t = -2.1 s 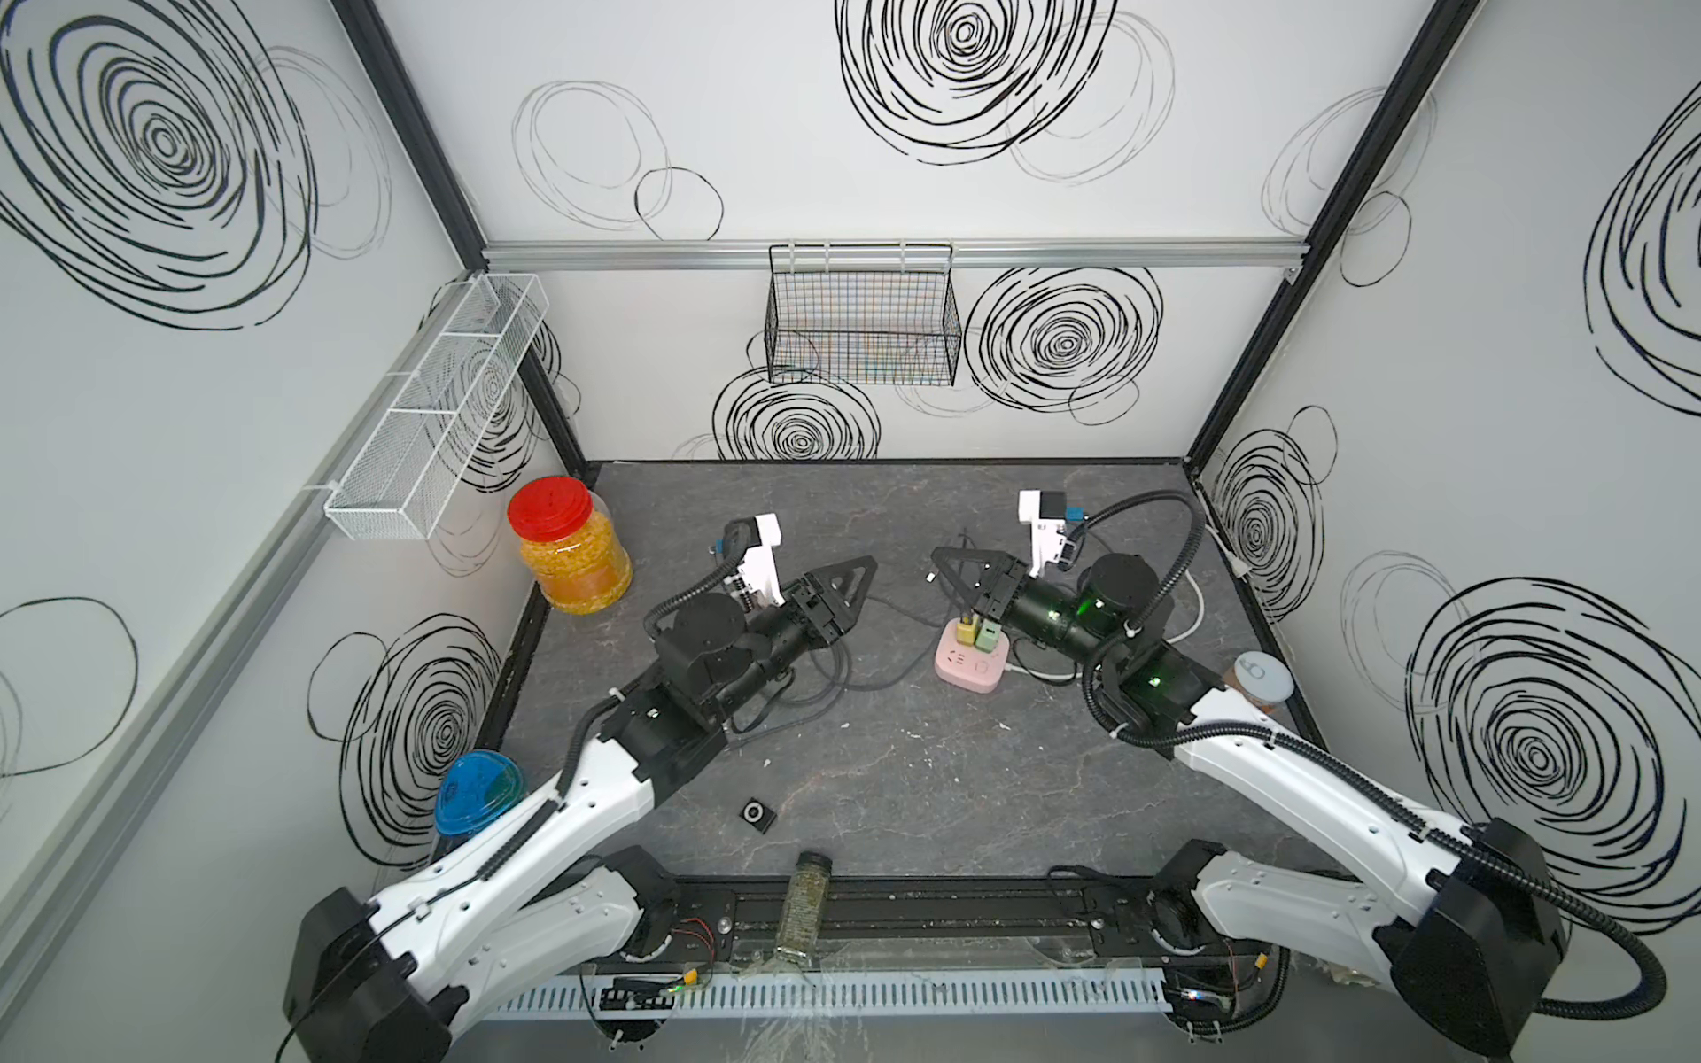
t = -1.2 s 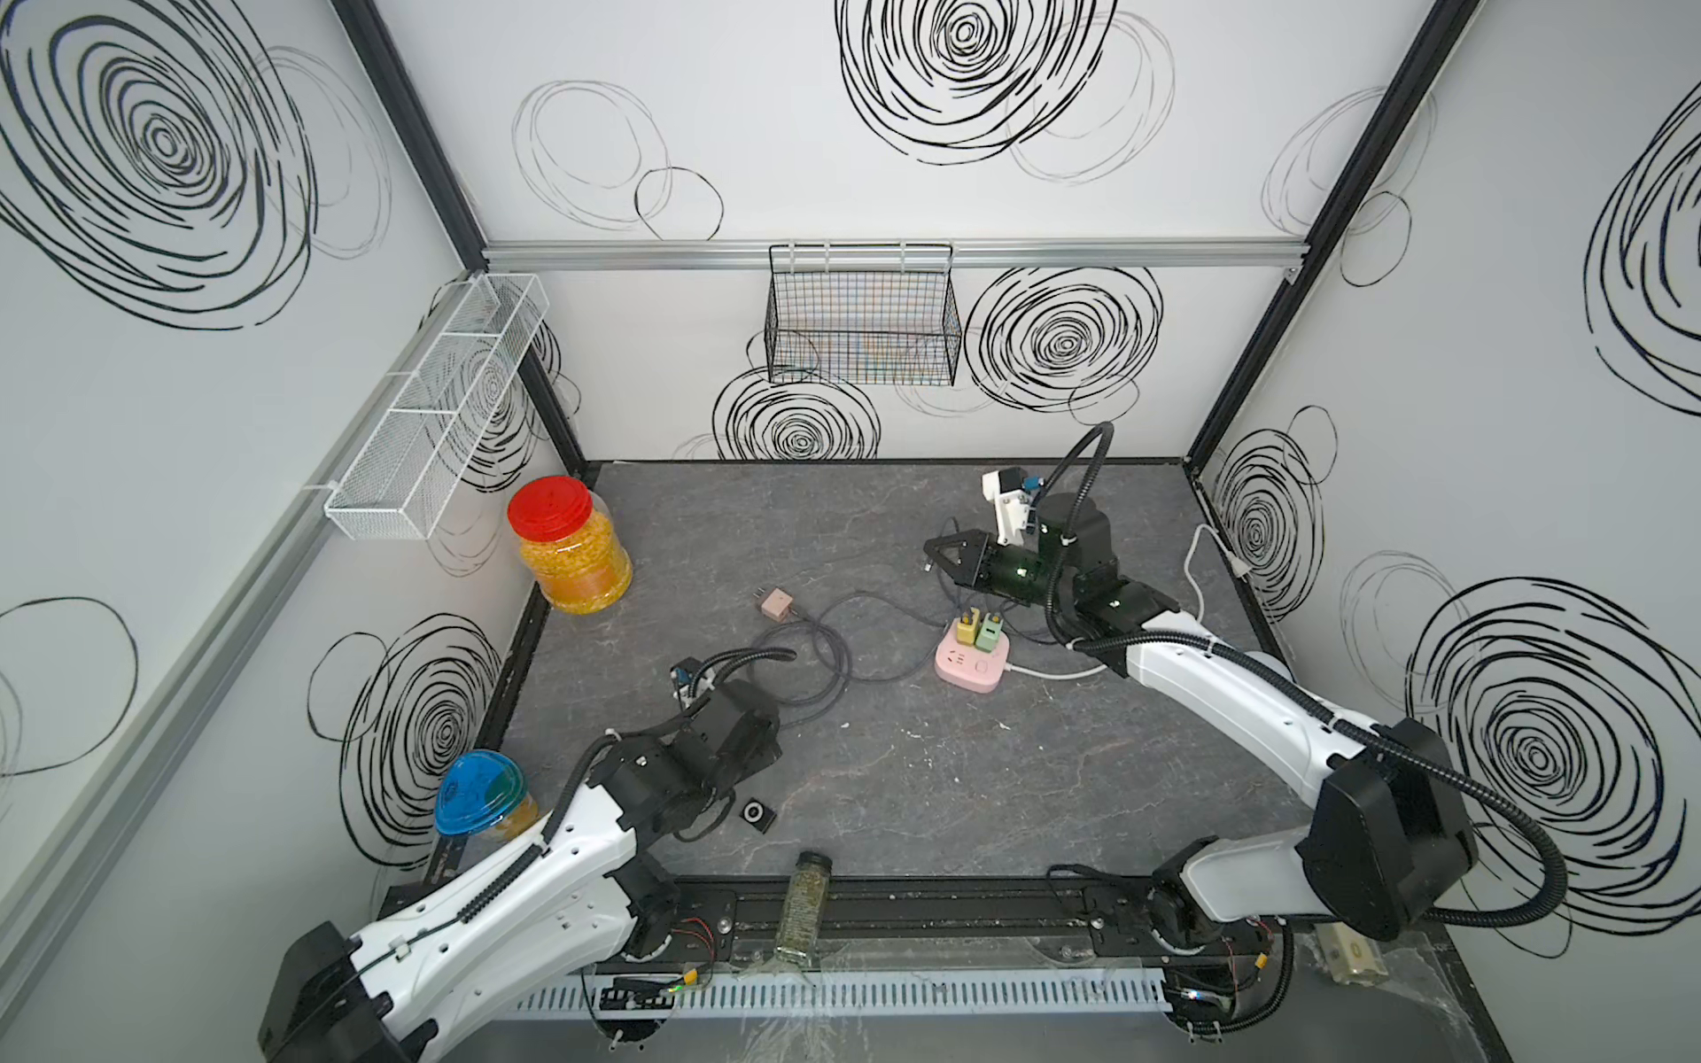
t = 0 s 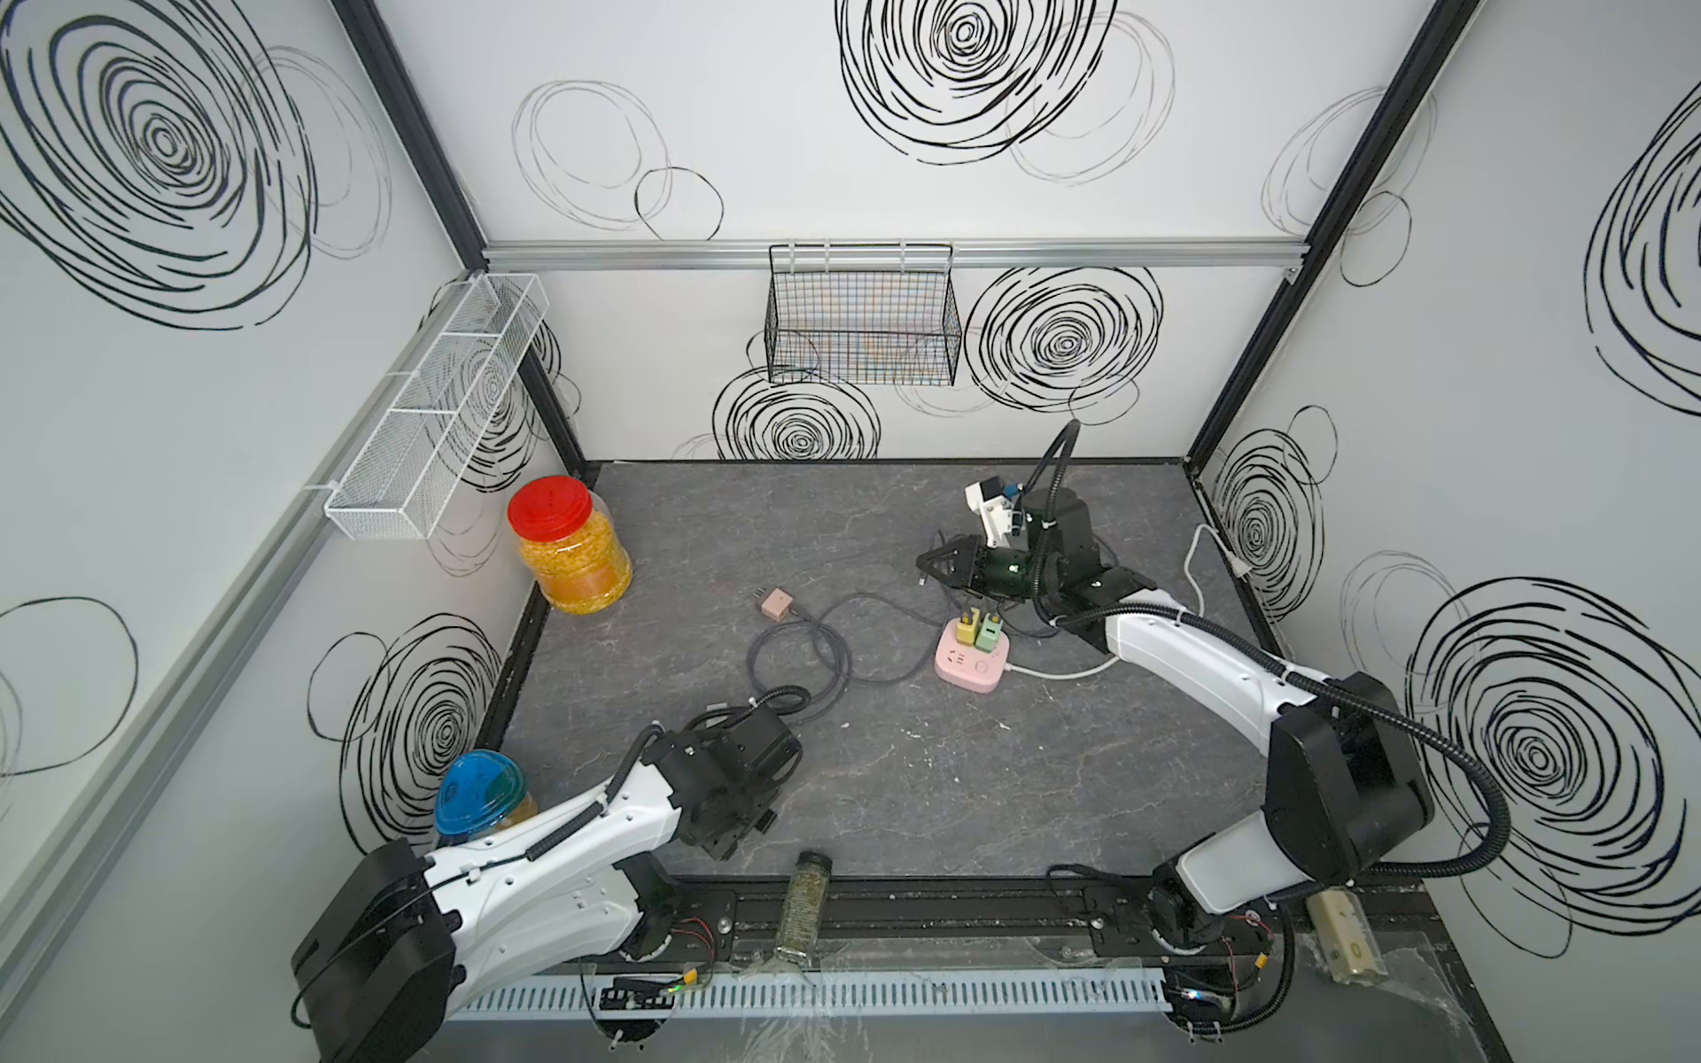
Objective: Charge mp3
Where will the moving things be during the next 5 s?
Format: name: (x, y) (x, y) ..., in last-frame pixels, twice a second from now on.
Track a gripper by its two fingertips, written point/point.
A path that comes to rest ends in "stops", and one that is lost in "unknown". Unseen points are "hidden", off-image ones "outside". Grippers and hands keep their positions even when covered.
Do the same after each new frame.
black mp3 player: (757, 813) (757, 813) (760, 819) (764, 818) hidden hidden (847, 585) (860, 583) stops
left gripper: (736, 840)/(768, 816) (736, 844)/(768, 820) (738, 843)/(768, 823) (746, 832)/(772, 817) (789, 687)/(797, 698) (826, 603)/(829, 622) (852, 573)/(855, 593) (862, 571)/(865, 591) stops
right gripper: (917, 558)/(920, 569) (921, 556)/(924, 567) (924, 557)/(927, 568) (925, 558)/(928, 569) (925, 558)/(928, 569) (903, 561)/(906, 572) (886, 558)/(889, 569) stops

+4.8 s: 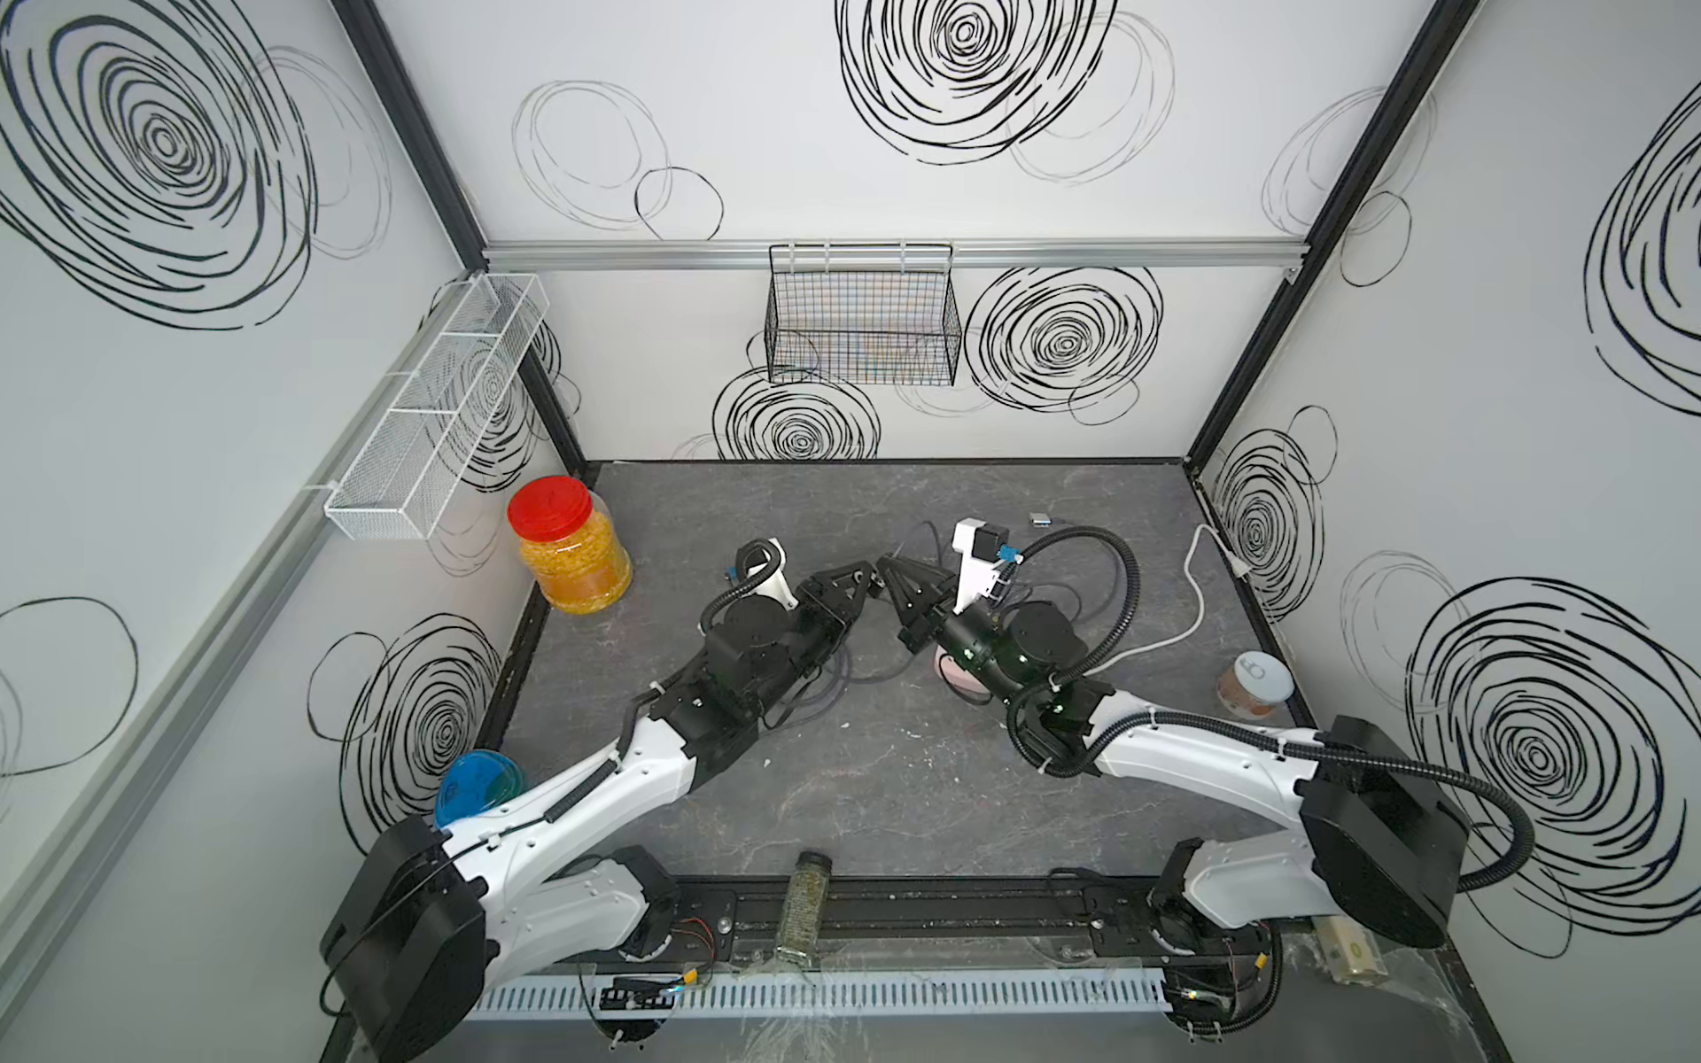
black mp3 player: (872, 579) (872, 582) (872, 582) (874, 584) (874, 585) (873, 585) (870, 581) (865, 572) (862, 560) (859, 547) (843, 539)
dark mp3 charging cable: (888, 619) (888, 619) (888, 619) (888, 619) (888, 619) (888, 619) (887, 618) (886, 612) (888, 602) (890, 592) (894, 572)
left gripper: (872, 566)/(874, 587) (872, 569)/(874, 590) (872, 569)/(874, 590) (874, 571)/(877, 590) (874, 571)/(877, 590) (873, 571)/(876, 591) (870, 568)/(872, 589) (865, 558)/(868, 580) (862, 546)/(866, 567) (859, 534)/(864, 555) (856, 497)/(863, 519)
right gripper: (880, 558)/(880, 569) (882, 558)/(882, 571) (882, 561)/(882, 571) (882, 561)/(882, 571) (880, 561)/(880, 571) (878, 564)/(879, 575) (873, 563)/(875, 573) (870, 567)/(874, 583) (866, 588)/(880, 617) (862, 610)/(887, 652) (958, 573)/(978, 621)

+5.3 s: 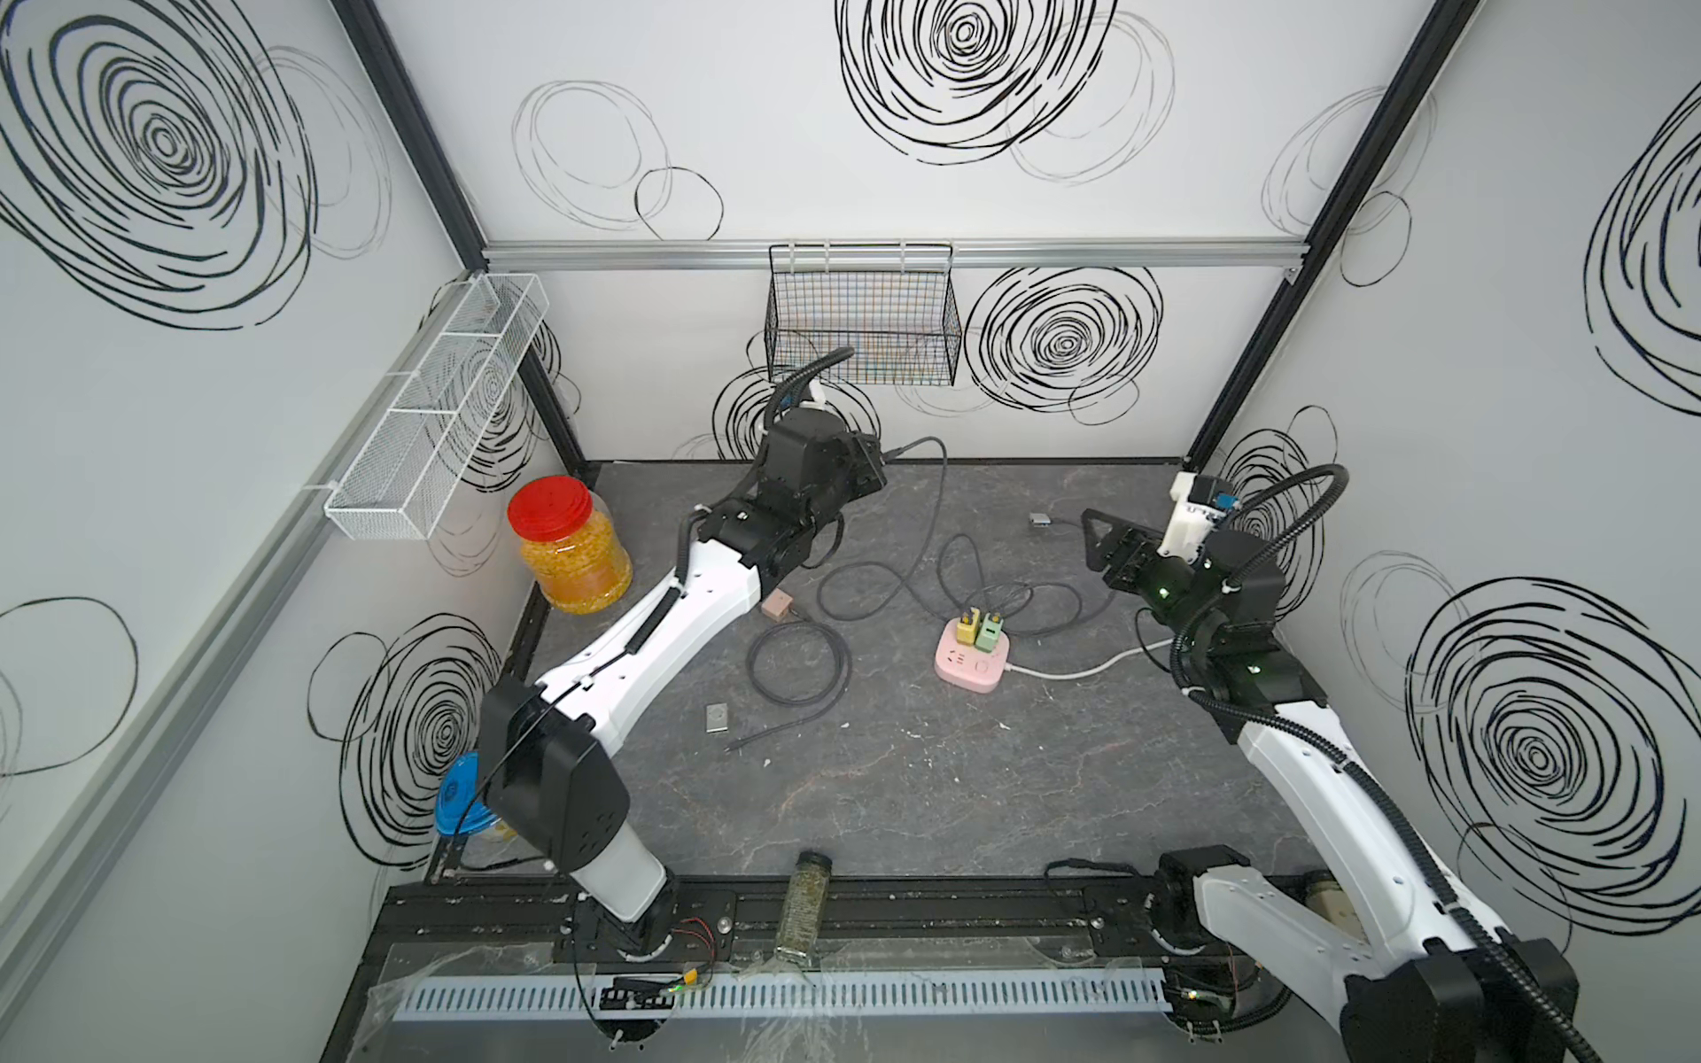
pink charger plug: (776, 603) hidden hidden hidden (776, 603) (776, 603) (776, 603) hidden hidden (819, 510) (853, 531)
gray charger cable: (795, 672) (795, 672) (795, 672) (795, 672) (795, 672) (795, 672) (795, 672) (797, 669) (808, 654) (815, 643) (829, 662)
left gripper: (877, 454)/(882, 476) (882, 499)/(886, 517) (881, 537)/(883, 553) (878, 553)/(878, 570) (864, 544)/(854, 567) (820, 562)/(798, 586) (795, 588)/(770, 609) (796, 587)/(778, 606) (804, 547)/(801, 566) (822, 518)/(822, 537) (858, 528)/(854, 549)
right gripper: (1084, 513)/(1090, 563) (1104, 518)/(1115, 562) (1102, 521)/(1119, 560) (1071, 522)/(1096, 558) (1049, 524)/(1079, 557) (1001, 533)/(1026, 564) (943, 547)/(964, 577) (902, 559)/(923, 589) (892, 565)/(916, 596) (878, 568)/(908, 609) (864, 569)/(896, 613)

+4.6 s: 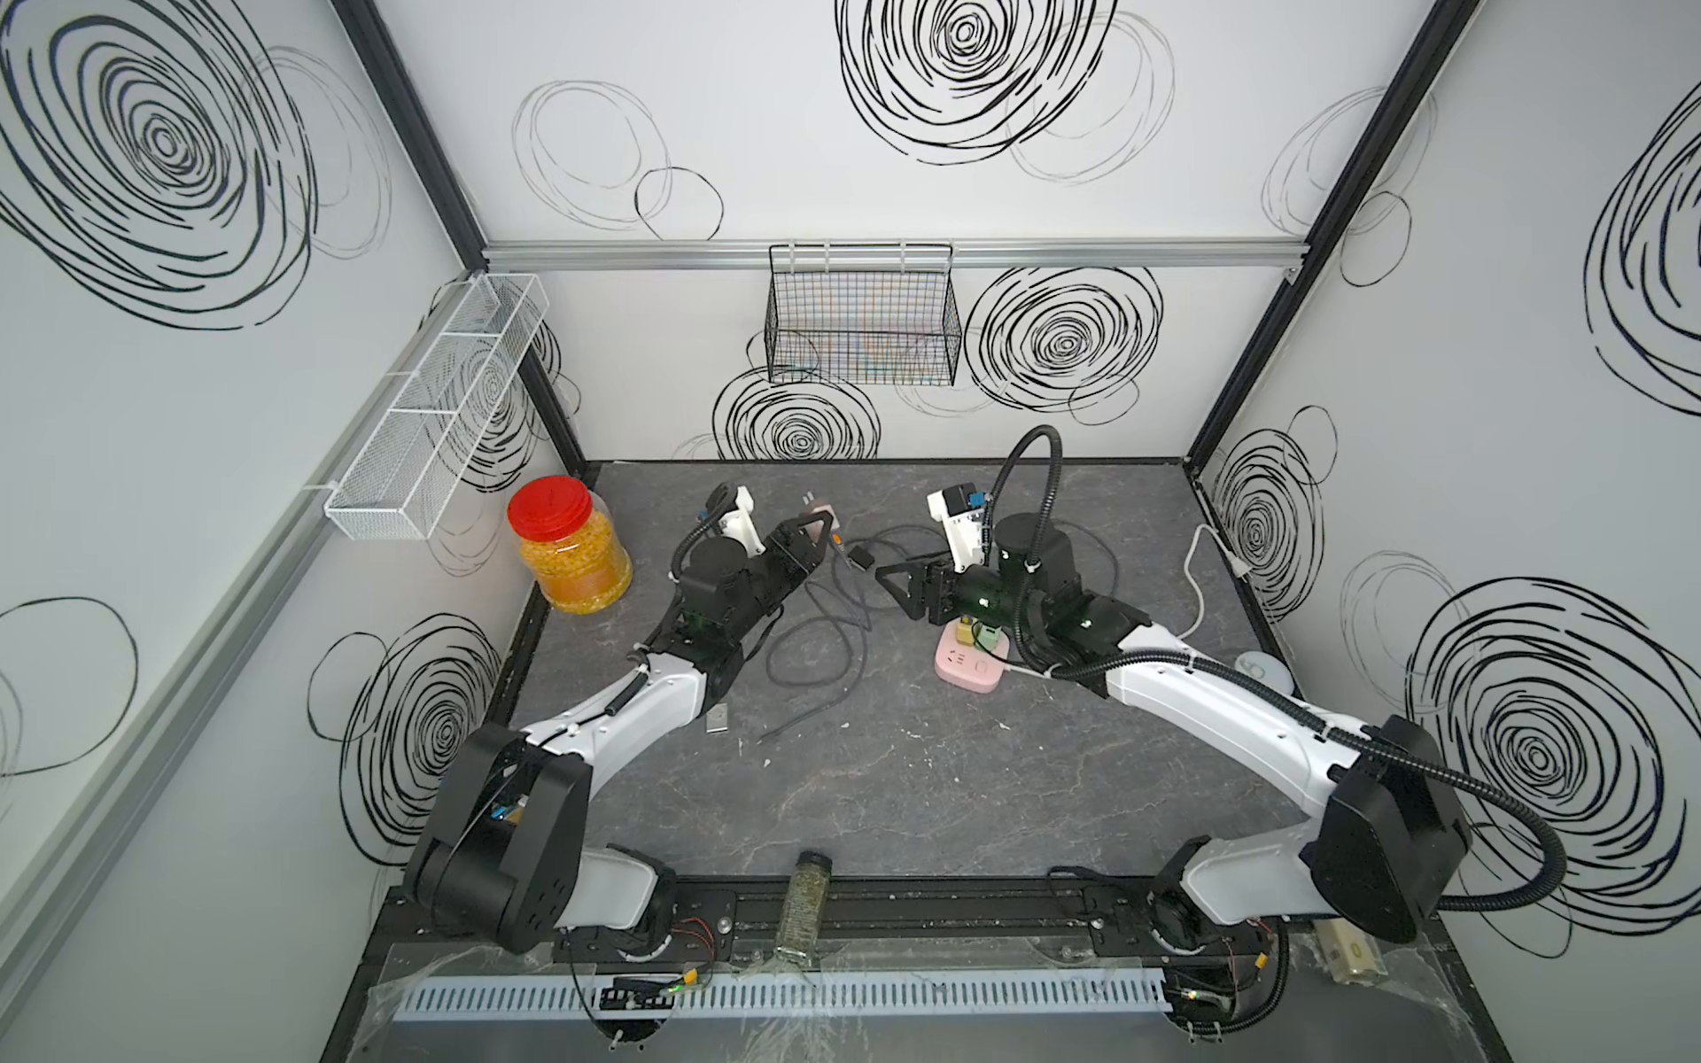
pink charger plug: (819, 510) (861, 537) (858, 543) (856, 550) (864, 553) (872, 555) (880, 558) (900, 555) (919, 560) (923, 613) (952, 634)
gray charger cable: (816, 640) (832, 667) (841, 676) (850, 686) (851, 687) (852, 687) (853, 688) (863, 696) (883, 708) (892, 716) (898, 724)
left gripper: (827, 513)/(827, 531) (866, 531)/(861, 553) (864, 538)/(861, 559) (861, 545)/(861, 566) (865, 544)/(867, 564) (868, 543)/(874, 563) (872, 542)/(880, 561) (799, 531)/(788, 580) (773, 556)/(783, 598) (800, 559)/(810, 594) (828, 564)/(836, 599)
right gripper: (874, 569)/(906, 611) (861, 569)/(893, 614) (860, 567)/(882, 605) (858, 566)/(872, 595) (867, 563)/(873, 589) (876, 561)/(874, 583) (885, 558)/(874, 577) (908, 558)/(893, 571) (928, 550)/(919, 571) (934, 610)/(912, 607) (964, 631)/(941, 627)

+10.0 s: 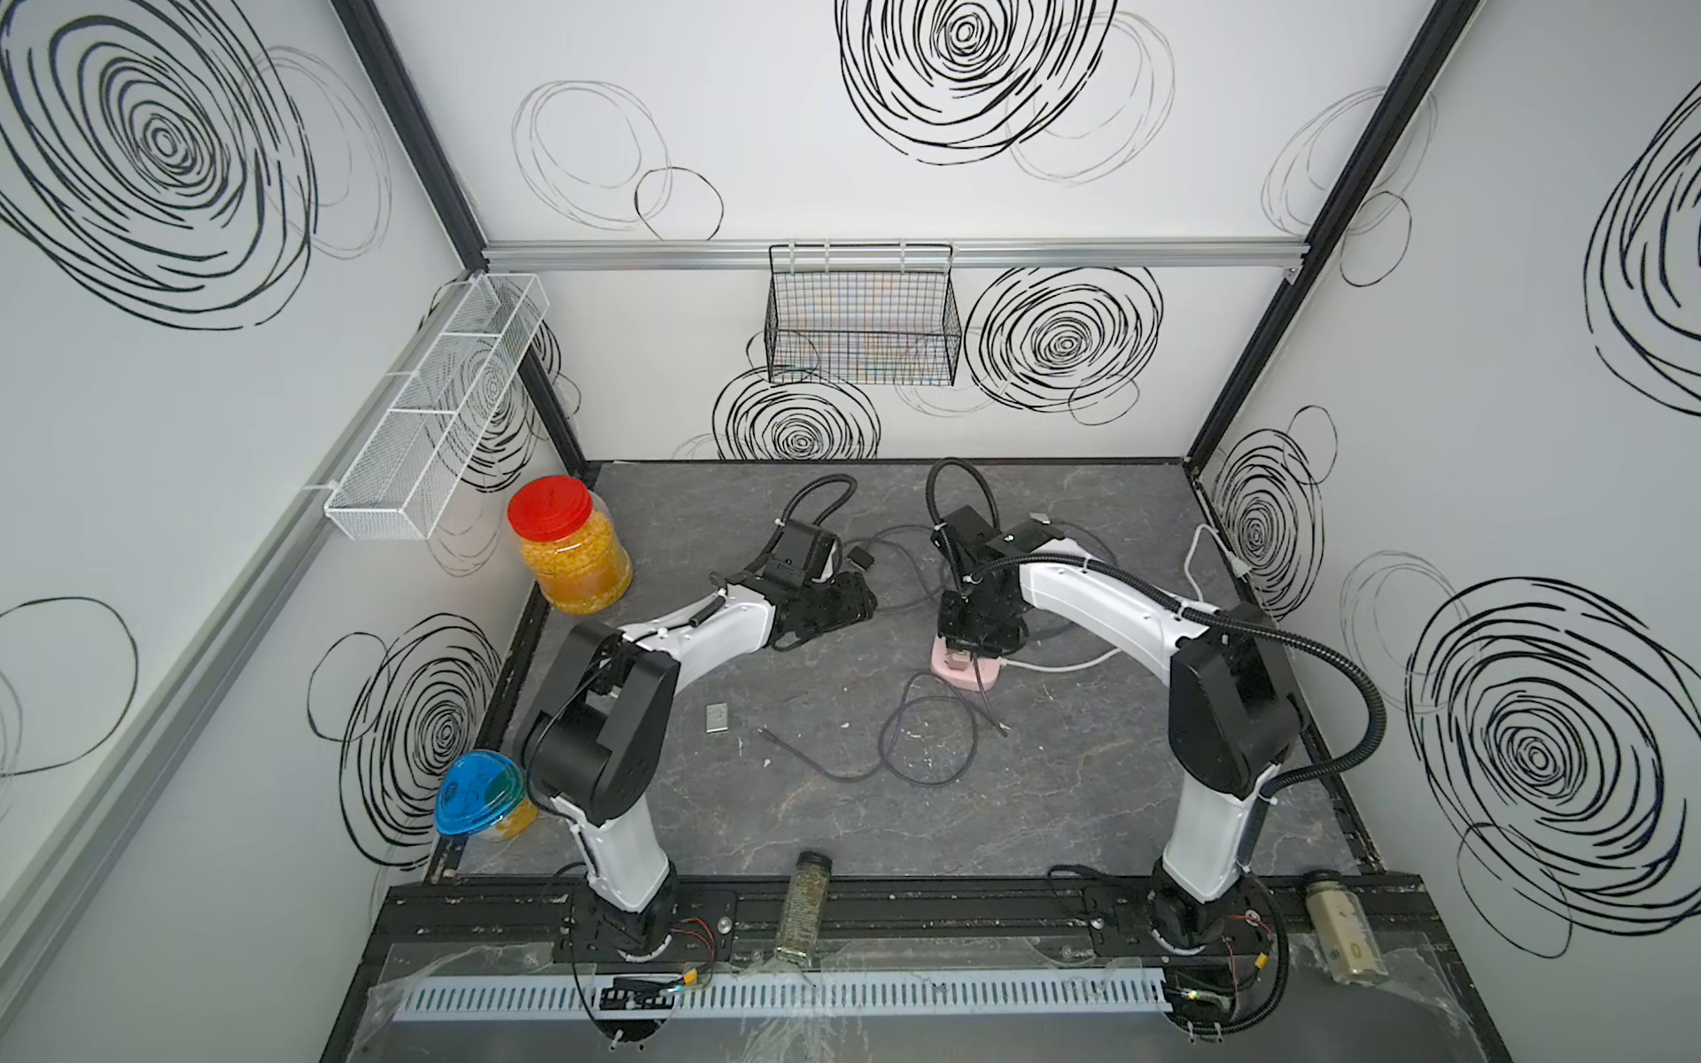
left gripper: (866, 582)/(872, 614) (869, 582)/(874, 614) (872, 582)/(877, 614) (871, 582)/(877, 614) (870, 584)/(876, 615) (869, 585)/(874, 617) (866, 581)/(871, 613) (860, 576)/(865, 608) (852, 573)/(856, 606) (846, 584)/(849, 620) (823, 593)/(828, 635)
right gripper: (970, 654)/(944, 648) (967, 651)/(941, 646) (965, 651)/(938, 646) (968, 656)/(942, 651) (971, 656)/(944, 650) (973, 656)/(946, 648) (969, 651)/(943, 645) (968, 648)/(942, 643) (971, 645)/(944, 641) (979, 631)/(948, 628) (998, 612)/(971, 607)

